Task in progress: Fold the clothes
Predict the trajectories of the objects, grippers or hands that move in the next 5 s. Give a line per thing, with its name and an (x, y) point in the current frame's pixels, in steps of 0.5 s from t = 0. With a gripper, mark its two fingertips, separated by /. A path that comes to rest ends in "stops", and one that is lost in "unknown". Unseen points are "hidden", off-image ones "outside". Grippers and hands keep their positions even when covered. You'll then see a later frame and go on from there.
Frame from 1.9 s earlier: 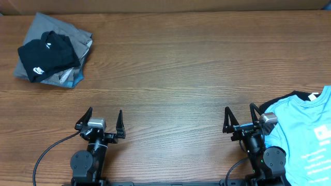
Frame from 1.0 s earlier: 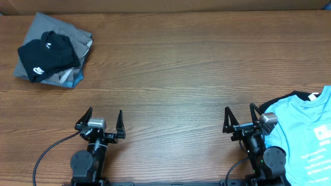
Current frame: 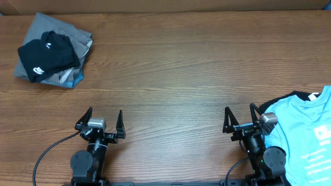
plain black garment: (300, 132) (300, 132) (300, 132) (300, 132) (300, 132) (300, 132) (300, 132) (300, 132) (301, 132) (308, 127) (303, 130)
robot's left gripper: (92, 108)/(120, 111) (95, 108)/(121, 110) (95, 107)/(121, 110) (98, 81)/(125, 81) (103, 86)/(129, 87) (102, 82)/(128, 83) (96, 78)/(124, 77) stops
robot's right gripper: (227, 108)/(250, 105) (220, 112)/(242, 105) (219, 115)/(241, 110) (213, 86)/(236, 88) (267, 83)/(284, 104) (279, 102)/(287, 117) (280, 101)/(285, 114) (280, 101)/(284, 113) (281, 109)/(281, 109) (303, 93)/(303, 94) (298, 98)/(298, 98)

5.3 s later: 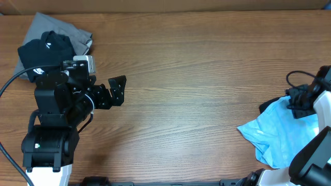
light blue T-shirt: (300, 136) (300, 137) (300, 138) (301, 136) (302, 133) (311, 130) (312, 121) (263, 108) (209, 135) stops
plain black garment: (300, 132) (300, 132) (300, 132) (300, 132) (300, 132) (300, 132) (299, 131) (294, 128) stops
robot's left gripper: (95, 77)/(123, 77) (95, 76)/(123, 76) (95, 76)/(123, 76) (95, 76)/(123, 76) (96, 79)/(124, 78) (101, 81)/(127, 78) (103, 76)/(128, 74) (69, 60)/(106, 62) (64, 67)/(103, 69) (166, 58)/(185, 69) (180, 62)/(193, 71)
robot's right gripper: (289, 96)/(294, 111) (279, 98)/(283, 113) (276, 110)/(276, 110) (291, 89)/(291, 89) (281, 94)/(282, 94) (320, 81)/(320, 81) outside (210, 28)/(211, 28) (205, 20)/(227, 25) (274, 29)/(295, 44) (265, 42)/(288, 59)

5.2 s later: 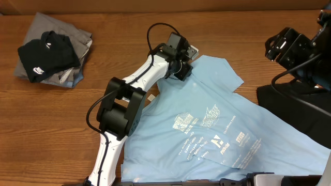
light blue T-shirt: (209, 135) (206, 133) (191, 122) (191, 122) (191, 122) (175, 110) (154, 96) stops
robot's left gripper: (183, 68)/(190, 73) (173, 65)/(174, 65) (95, 24)/(118, 27) (133, 38)/(154, 45) (139, 50)/(155, 56) (125, 51)/(125, 51) (72, 13)/(93, 14) (72, 16)/(102, 20) (78, 43)/(106, 47) (77, 41)/(106, 46) (76, 40)/(107, 45)
robot's right gripper: (267, 44)/(291, 61) (279, 44)/(303, 63) (285, 43)/(309, 66) (273, 46)/(296, 65) (278, 45)/(303, 65) (279, 45)/(304, 65) (275, 46)/(300, 65) (258, 75)/(272, 85) (272, 121)/(272, 121) (289, 116)/(290, 117) (261, 117)/(264, 120)

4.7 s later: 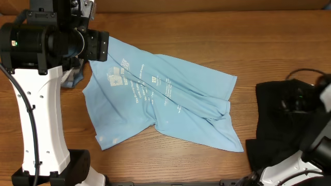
light blue T-shirt: (154, 96) (154, 96) (154, 96) (154, 96) (154, 96) (154, 96) (154, 96) (192, 78) (190, 80) (189, 81) (181, 85)
plain black garment: (292, 128) (298, 134) (302, 140) stops
robot's left gripper: (77, 41)/(107, 45) (76, 40)/(108, 45) (75, 41)/(108, 45) (79, 46)/(112, 51) (98, 59)/(123, 63) (100, 59)/(125, 63) (99, 59)/(125, 63) (99, 58)/(126, 62) (93, 68)/(123, 71) (104, 113)/(125, 109) (118, 128)/(119, 128)
robot's right gripper: (269, 109)/(269, 109) (270, 123)/(272, 127) outside (268, 68)/(279, 79) (232, 74)/(244, 80) (228, 77)/(237, 81) (235, 77)/(235, 77) outside/(312, 9) (294, 14)/(312, 33) (288, 28)/(306, 50) (283, 42)/(301, 64)

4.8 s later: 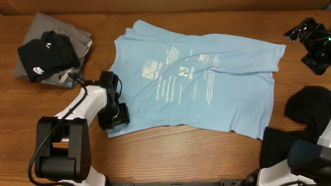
light blue T-shirt: (189, 81) (170, 91) (162, 95) (162, 96) (169, 100) (173, 100) (171, 98) (160, 92) (155, 90) (162, 95) (171, 98)
robot's left gripper: (114, 128)/(126, 125) (93, 131)/(93, 131) (82, 127)/(87, 123) (94, 84)/(113, 81) (93, 80)/(113, 77) (115, 63)/(136, 67) (138, 57)/(150, 60) (111, 53)/(118, 51) (117, 40)/(132, 39) (101, 30)/(121, 31) (95, 47)/(116, 47)
robot's right gripper: (285, 37)/(302, 60) (273, 57)/(290, 78) (251, 86)/(265, 101) (231, 115)/(245, 125) (252, 138)/(252, 138) (264, 98)/(279, 116) (245, 79)/(260, 93) (241, 73)/(258, 85) (235, 97)/(248, 107) (233, 118)/(234, 119) (263, 109)/(276, 121)

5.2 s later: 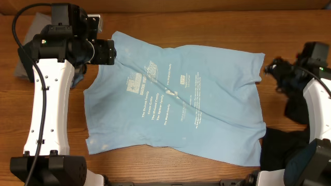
robot's left gripper: (94, 53)/(115, 53) (93, 53)/(115, 55) (93, 54)/(116, 56) (97, 53)/(121, 56) (97, 53)/(121, 56) (97, 53)/(121, 56) (91, 65)/(118, 68) (75, 98)/(106, 94) (72, 132)/(100, 120) (90, 140)/(114, 127) (96, 135)/(118, 120)
robot's right gripper: (265, 68)/(280, 84) (259, 51)/(270, 64) (254, 51)/(257, 54) (267, 25)/(273, 32) (258, 52)/(265, 58) (265, 25)/(268, 29) (270, 21)/(286, 36) (278, 30)/(296, 48) (267, 50)/(285, 70) (267, 53)/(285, 73) (267, 53)/(285, 73)

